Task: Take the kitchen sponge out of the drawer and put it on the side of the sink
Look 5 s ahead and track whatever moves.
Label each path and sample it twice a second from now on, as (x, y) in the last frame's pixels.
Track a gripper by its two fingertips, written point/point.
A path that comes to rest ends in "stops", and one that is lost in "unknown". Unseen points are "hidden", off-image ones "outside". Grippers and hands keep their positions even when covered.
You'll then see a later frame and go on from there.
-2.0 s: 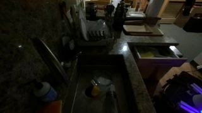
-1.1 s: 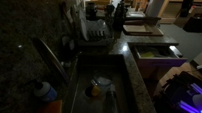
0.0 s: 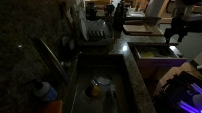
gripper: (178, 42)/(168, 43) (178, 50)/(166, 49) (177, 50)/(165, 48) (170, 48)/(160, 44) (168, 49)/(159, 45) (159, 51)/(150, 48) (158, 52)/(150, 48) (158, 55)/(150, 52) (156, 57)/(149, 54) (156, 58)/(148, 54) (155, 56)/(148, 52)

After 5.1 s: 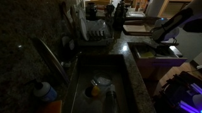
yellow kitchen sponge: (147, 55) (147, 55) (147, 55) (147, 55) (146, 55) (146, 55) (146, 55) (147, 54) (152, 44) (155, 30) (153, 27)
gripper: (155, 56)/(148, 52) (155, 56)/(148, 52) (155, 56)/(148, 52) (155, 55)/(148, 51) (154, 57)/(147, 53) (153, 57)/(147, 53) (151, 56)/(149, 54) (151, 55)/(150, 54) (156, 43)/(155, 43) (160, 28)/(159, 27) (158, 27)/(157, 26)

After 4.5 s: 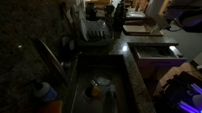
yellow kitchen sponge: (155, 30) (153, 28) (150, 24) (139, 23) (132, 31) (128, 37) (122, 55) (126, 62) (127, 61) (127, 65) (128, 70)
gripper: (160, 29)/(159, 28) (158, 27)/(157, 26) (156, 20)/(156, 19) (141, 17)/(140, 16) (133, 29)/(132, 28) (127, 33)/(126, 32) (122, 54)/(121, 53) (125, 58)/(124, 58) (126, 57)/(125, 56) (127, 61)/(126, 60) (126, 65)/(125, 64)

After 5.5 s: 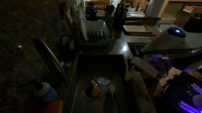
yellow kitchen sponge: (129, 74) (138, 73) (137, 66) (131, 71) (128, 74) (127, 79) (140, 71) (149, 68) (142, 61) (135, 52) (130, 38)
gripper: (129, 70)/(128, 69) (143, 68)/(141, 68) (135, 60)/(134, 59) (130, 67)/(128, 67) (125, 69)/(124, 68) (123, 74)/(121, 74) (141, 67)/(139, 67) (146, 63)/(144, 63) (138, 59)/(136, 58) (137, 48)/(135, 47) (133, 33)/(132, 31)

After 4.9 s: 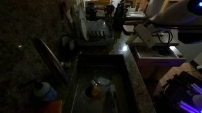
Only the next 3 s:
yellow kitchen sponge: (131, 39) (127, 38) (122, 51) (122, 59) (122, 58) (118, 63) (114, 67)
gripper: (134, 36)/(133, 34) (129, 35)/(128, 34) (125, 48)/(125, 46) (126, 57)/(125, 56) (126, 57)/(126, 55) (125, 59)/(124, 53) (124, 59)/(122, 49)

